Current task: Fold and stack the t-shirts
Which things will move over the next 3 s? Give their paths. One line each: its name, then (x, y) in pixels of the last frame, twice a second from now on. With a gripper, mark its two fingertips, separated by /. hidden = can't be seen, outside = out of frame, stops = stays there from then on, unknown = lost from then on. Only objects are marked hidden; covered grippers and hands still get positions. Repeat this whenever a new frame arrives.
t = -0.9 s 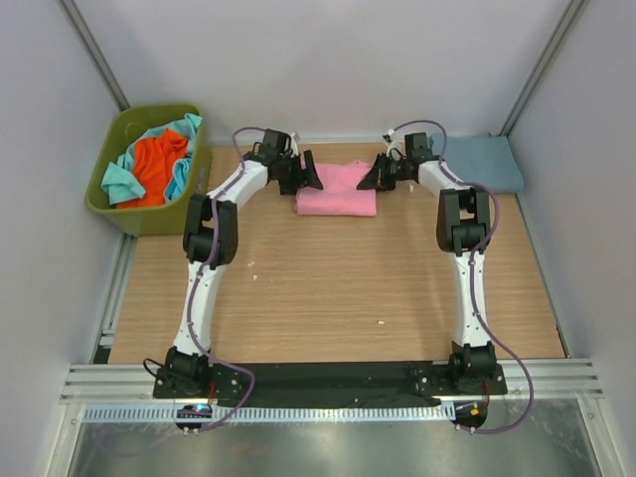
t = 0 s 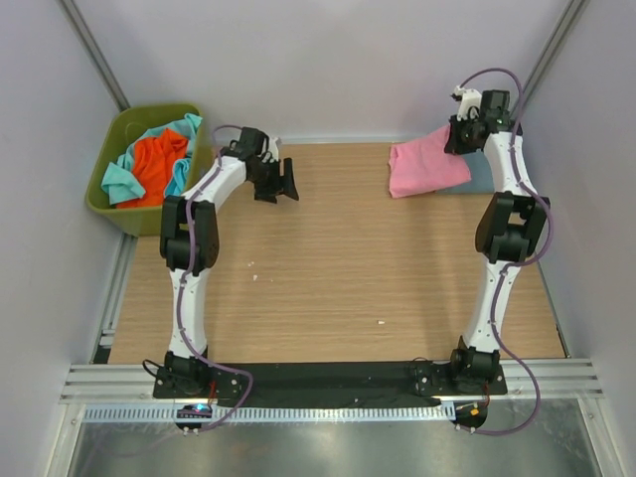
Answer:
pink folded t-shirt: (426, 165) (447, 155) (467, 151) (475, 149) (480, 149) (481, 151) (477, 154)
robot's left gripper: (278, 201)/(298, 198) (282, 205)/(302, 203) (291, 208)/(311, 207) (295, 210)/(315, 210) (296, 210)/(316, 211) (294, 210)/(318, 212) (270, 172)/(301, 179)
robot's right gripper: (447, 150)/(447, 150) (468, 140)/(469, 140) (491, 135)/(491, 135) (500, 133)/(500, 133) (507, 135)/(508, 135) (495, 121)/(526, 116) (408, 134)/(440, 129)

